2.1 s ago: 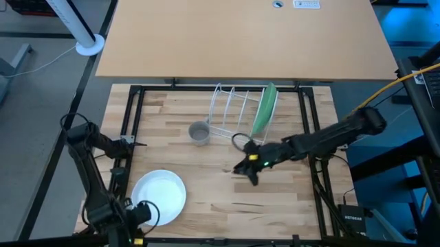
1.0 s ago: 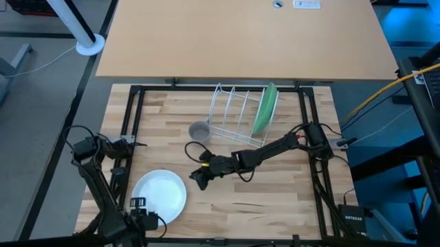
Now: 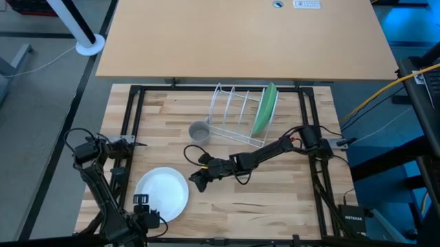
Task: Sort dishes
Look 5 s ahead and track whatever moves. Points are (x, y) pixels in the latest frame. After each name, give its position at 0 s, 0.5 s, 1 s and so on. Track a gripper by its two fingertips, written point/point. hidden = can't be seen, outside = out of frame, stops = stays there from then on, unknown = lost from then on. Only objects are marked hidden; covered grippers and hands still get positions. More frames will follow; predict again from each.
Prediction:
robot's left gripper: (148, 212)/(148, 220) (153, 209)/(152, 217) (154, 209)/(153, 217) (152, 212)/(151, 220) (147, 217)/(146, 225) (153, 210)/(152, 218) (157, 207)/(156, 215) (158, 207)/(156, 215) (156, 211)/(155, 219) (158, 218)/(159, 226) (167, 215)/(168, 223)
robot's right gripper: (189, 177)/(191, 175) (189, 180)/(190, 178) (188, 180)/(190, 178) (189, 180)/(191, 178) (189, 181)/(191, 178) (186, 180)/(189, 176) (183, 186)/(186, 183) (182, 186)/(184, 184) (183, 186)/(183, 186) (179, 188)/(180, 187) (176, 182)/(176, 182)

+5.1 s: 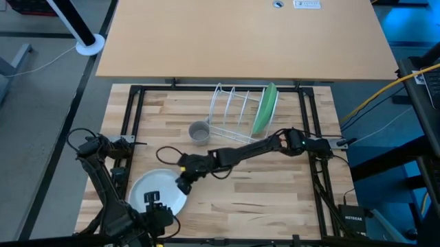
white plate: (158, 198) (165, 181) (173, 168) (185, 167) (188, 171) (191, 173) (194, 175) (193, 176) (190, 173) (187, 172) (183, 181)
robot's left gripper: (167, 214)/(168, 223) (164, 206)/(166, 214) (166, 201)/(168, 210) (177, 190)/(177, 199) (180, 187)/(180, 196) (181, 187)/(181, 195) (185, 188)/(183, 195) (184, 190)/(183, 193) (180, 192)/(180, 193) (179, 193)/(179, 194) (174, 203)/(174, 203)
robot's right gripper: (175, 179)/(176, 179) (181, 164)/(182, 163) (189, 148)/(190, 148) (204, 152)/(204, 152) (207, 156)/(208, 156) (209, 158)/(209, 158) (211, 161)/(211, 161) (211, 162)/(212, 162) (206, 158)/(207, 157) (200, 153)/(201, 153) (197, 164)/(198, 163)

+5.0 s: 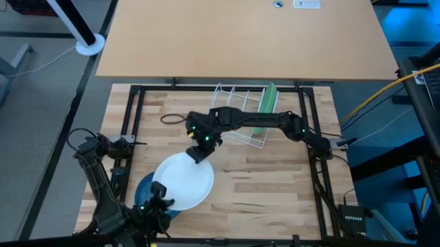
white plate: (183, 181) (175, 196) (173, 197) (172, 198) (171, 200) stops
robot's left gripper: (174, 203)/(174, 203) (164, 220)/(164, 220) (159, 223)/(159, 223) (158, 223)/(158, 224) (157, 224)/(157, 225) (157, 223)/(157, 223) stops
robot's right gripper: (197, 164)/(198, 163) (189, 177)/(190, 175) (185, 174)/(186, 173) (184, 175)/(186, 174) (186, 185)/(188, 183) (187, 186)/(188, 185) (190, 190)/(191, 190) (191, 192)/(193, 191) (194, 193)/(195, 192) (192, 190)/(193, 189) (190, 186)/(192, 186)

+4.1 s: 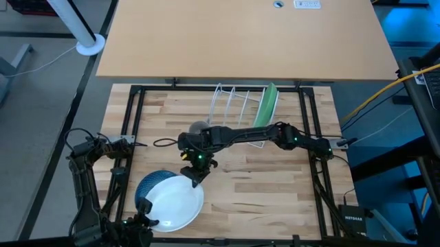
white plate: (174, 204) (173, 203) (172, 202) (172, 201) (173, 203) (174, 204) (175, 206) (175, 208) (175, 209) (177, 212) (177, 214)
robot's left gripper: (161, 221)/(161, 221) (160, 220)/(160, 220) (160, 222)/(159, 222) (160, 224)/(160, 224) (162, 225)/(162, 225) (165, 225)/(165, 225) (165, 224)/(165, 224) (165, 225)/(165, 225) (165, 228)/(165, 229) (167, 230)/(167, 233) (169, 228)/(168, 236)
robot's right gripper: (194, 192)/(195, 192) (192, 189)/(193, 188) (189, 185)/(191, 184) (188, 186)/(189, 185) (186, 186)/(188, 185) (186, 186)/(189, 184) (190, 195)/(192, 193) (193, 197)/(193, 196) (192, 195)/(193, 195) (194, 197)/(194, 197) (194, 200)/(195, 200)

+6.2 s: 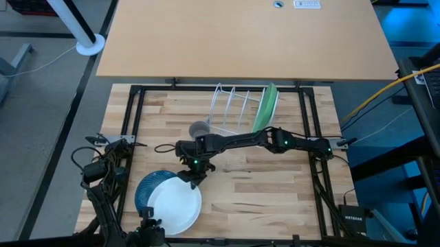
robot's right gripper: (192, 195)/(192, 195) (196, 198)/(197, 198) (193, 195)/(195, 194) (191, 193)/(194, 192) (190, 187)/(193, 186) (189, 187)/(192, 186) (187, 187)/(190, 185) (186, 184)/(189, 182) (182, 181)/(185, 179) (181, 176)/(183, 174) (184, 181)/(187, 178)

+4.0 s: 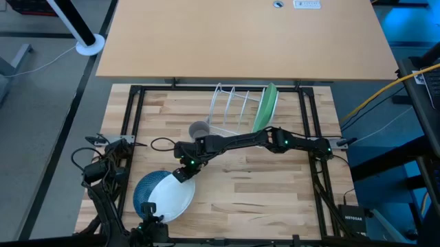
white plate: (171, 198) (172, 198) (173, 198) (172, 197) (170, 195) (170, 193) (173, 190) (176, 189) (183, 189) (206, 172) (240, 143)
robot's left gripper: (164, 218)/(164, 218) (164, 218)/(164, 218) (165, 218)/(165, 218) (164, 217)/(164, 218) (164, 218)/(164, 218) (166, 217)/(166, 217) (172, 213)/(172, 213) (175, 211)/(175, 211) (181, 215)/(181, 215) (201, 199)/(201, 199) (235, 165)/(235, 165)
robot's right gripper: (182, 181)/(185, 179) (181, 176)/(183, 174) (184, 181)/(187, 178) (183, 179)/(190, 175) (177, 177)/(181, 172) (175, 169)/(177, 162) (178, 152)/(179, 142) (194, 127)/(195, 115) (204, 124)/(205, 112) (231, 98)/(234, 85) (262, 92)/(266, 78)

